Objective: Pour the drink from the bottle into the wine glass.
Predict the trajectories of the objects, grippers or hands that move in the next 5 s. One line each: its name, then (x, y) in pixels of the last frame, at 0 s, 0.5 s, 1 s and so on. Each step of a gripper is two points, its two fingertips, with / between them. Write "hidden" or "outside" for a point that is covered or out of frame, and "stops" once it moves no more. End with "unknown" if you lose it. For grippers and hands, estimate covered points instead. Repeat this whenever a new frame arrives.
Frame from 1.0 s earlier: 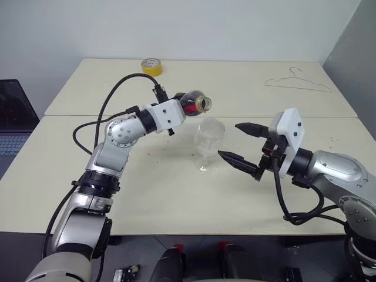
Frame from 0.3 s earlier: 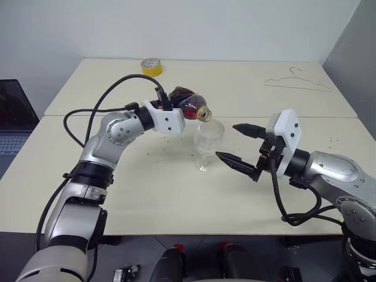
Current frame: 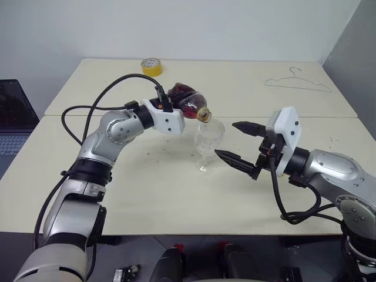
plastic bottle of dark drink: (187, 101) (189, 98) (187, 96) (189, 96) (188, 96) (181, 97) (175, 98) (149, 115) (128, 132) (122, 137) (122, 137)
left gripper: (193, 93)/(186, 109) (196, 89)/(187, 106) (194, 88)/(186, 104) (195, 87)/(187, 103) (194, 87)/(187, 104) (181, 89)/(184, 104) (167, 91)/(180, 105) (141, 111)/(159, 118) (118, 129)/(138, 133) (111, 133)/(131, 136) (107, 135)/(131, 140)
right gripper: (214, 150)/(232, 124) (213, 150)/(230, 124) (212, 151)/(230, 125) (211, 155)/(228, 128) (210, 154)/(227, 127) (205, 153)/(222, 124) (200, 151)/(216, 120) (193, 146)/(206, 114) (186, 139)/(197, 108) (174, 143)/(185, 111) (170, 144)/(181, 111)

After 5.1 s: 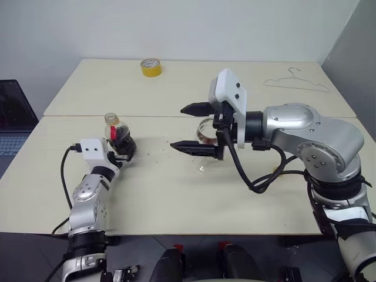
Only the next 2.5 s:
left gripper: (106, 136)/(132, 141) (107, 144)/(133, 150) (109, 154)/(136, 160) (120, 158)/(147, 165) (114, 162)/(142, 166) (125, 160)/(152, 166)
right gripper: (170, 145)/(180, 111) (188, 146)/(199, 112) (210, 147)/(223, 114) (224, 167)/(239, 141) (251, 173)/(276, 166) (261, 173)/(286, 173)

